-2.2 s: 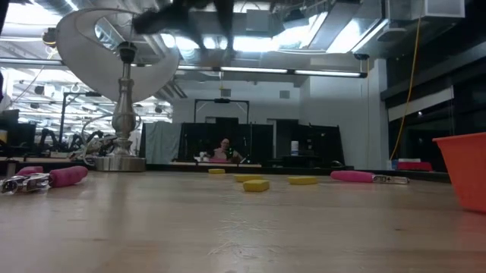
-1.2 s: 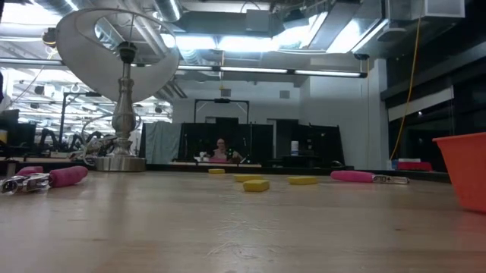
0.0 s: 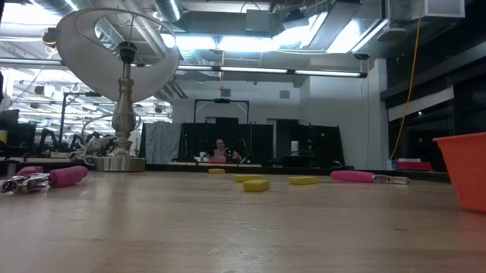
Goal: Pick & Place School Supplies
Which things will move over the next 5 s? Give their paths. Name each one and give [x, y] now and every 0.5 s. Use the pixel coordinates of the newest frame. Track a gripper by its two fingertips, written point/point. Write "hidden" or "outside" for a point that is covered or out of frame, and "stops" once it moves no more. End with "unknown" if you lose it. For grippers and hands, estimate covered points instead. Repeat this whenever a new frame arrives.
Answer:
pink-handled can opener: [45, 179] [45, 179] [45, 179] [45, 179] [45, 179] [45, 179] [45, 179] [45, 179] [45, 179] [45, 179] [121, 158]
robot's left gripper: outside outside outside outside outside [170, 30]/[185, 19] [216, 105]/[238, 97] [122, 100]/[142, 104] [78, 132]/[101, 135] [66, 170]/[91, 169] [148, 158]/[150, 157]
robot's right gripper: outside outside [439, 57]/[443, 60] outside outside outside outside outside outside outside outside

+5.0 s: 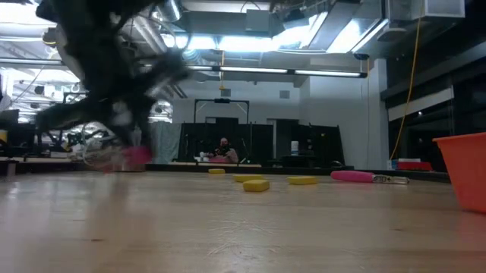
pink-handled can opener: [121, 158] [283, 14] hidden hidden hidden hidden hidden hidden hidden hidden hidden
orange plastic basket: [466, 170] [466, 170] [466, 170] [466, 170] [466, 170] [466, 170] [466, 170] [466, 170] [463, 169] [455, 169] [455, 170]
robot's left gripper: [148, 158]/[150, 157] outside outside outside outside outside outside outside outside outside outside

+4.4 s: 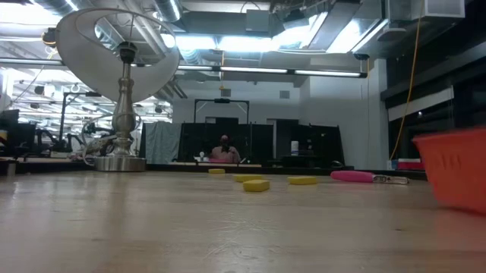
robot's right gripper: outside outside outside outside outside outside outside outside [484, 62]/outside outside [397, 25]/[421, 64]

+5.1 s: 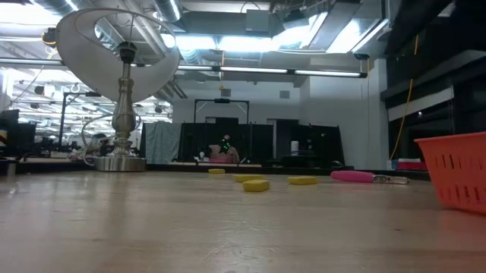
pink-handled can opener: [368, 177] [368, 177] [368, 177] [368, 177] [370, 167] [387, 115] [456, 89] [465, 129] hidden hidden hidden
robot's left gripper: outside outside outside outside outside [137, 23]/[138, 14] [166, 55]/[165, 51] [168, 49]/[167, 44] [168, 42]/[168, 38] stops
robot's right gripper: [383, 45]/[405, 67] [337, 122]/[350, 124] [344, 143]/[346, 143] [353, 178]/[356, 176] [354, 173]/[356, 173] [351, 99]/[354, 102] [449, 68]/[456, 73] outside [457, 86]/outside [422, 72]/[439, 90] [435, 114]/[452, 130]

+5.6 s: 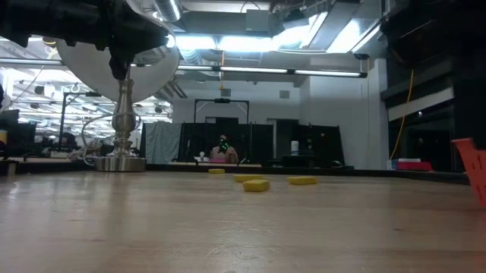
robot's left gripper: [169, 40]/[169, 36] [169, 41]/[169, 37] [170, 40]/[170, 36] [169, 36]/[169, 31] [170, 29]/[169, 24] [170, 25]/[169, 21] [170, 33]/[170, 28] [163, 50]/[163, 35] [159, 12]/outside [158, 7]/outside [161, 13]/outside
robot's right gripper: [465, 115]/[480, 131] outside [393, 123]/[406, 127] [436, 128]/[439, 127] outside outside [409, 110]/[411, 110] [309, 88]/[311, 94] [300, 90]/[297, 93] [314, 131]/[307, 132] [315, 147]/[302, 146]

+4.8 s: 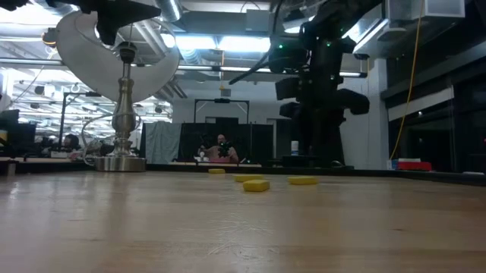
robot's left gripper: [161, 11]/outside [164, 17]/[165, 0] [166, 17]/outside [166, 14]/outside [166, 14]/outside [166, 14]/outside [166, 14]/outside [166, 14]/outside [166, 10]/outside [164, 1]/outside [163, 1]/outside
robot's right gripper: [313, 146]/[304, 146] [310, 147]/[291, 145] [311, 158]/[294, 155] [308, 171]/[292, 167] [305, 170]/[293, 167] [303, 170]/[294, 167] [308, 180]/[296, 177] [308, 174]/[304, 173] [352, 137]/[346, 141] outside outside

